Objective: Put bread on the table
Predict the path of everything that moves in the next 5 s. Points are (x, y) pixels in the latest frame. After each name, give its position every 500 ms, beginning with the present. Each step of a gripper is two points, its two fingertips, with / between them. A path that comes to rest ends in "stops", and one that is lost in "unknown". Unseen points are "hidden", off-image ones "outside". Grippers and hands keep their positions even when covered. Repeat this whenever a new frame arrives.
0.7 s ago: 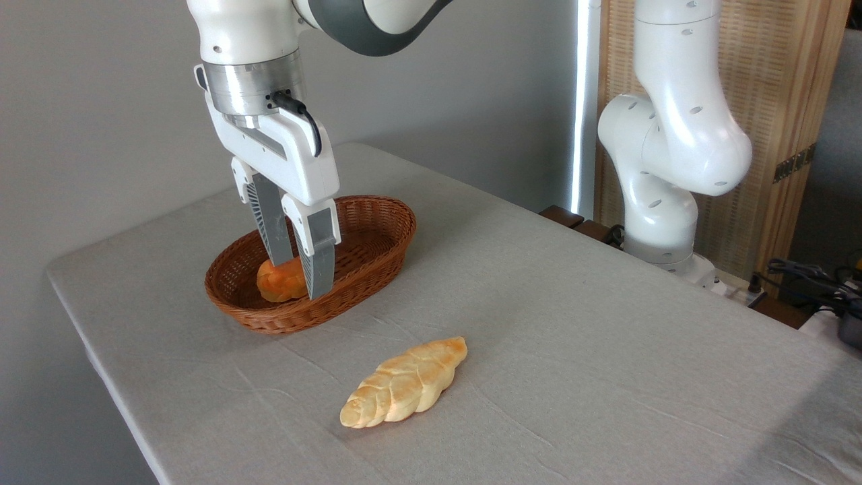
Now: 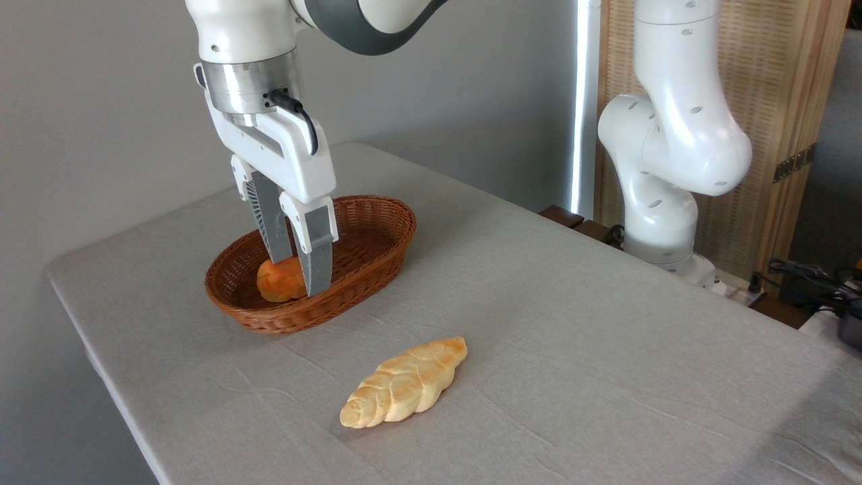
round orange bread roll: (284, 279) (284, 279) (284, 279) (284, 279) (284, 279) (284, 279) (284, 278) (282, 276) (292, 261) (329, 251) (385, 276)
robot gripper: (282, 261)/(318, 294) (282, 262)/(319, 294) (283, 260)/(318, 293) (281, 249)/(314, 281) (279, 238)/(310, 269) (272, 248)/(301, 280) (263, 265)/(293, 295) (264, 271)/(288, 293) (277, 258)/(293, 271) (316, 248)/(330, 260) (374, 276)/(382, 288)

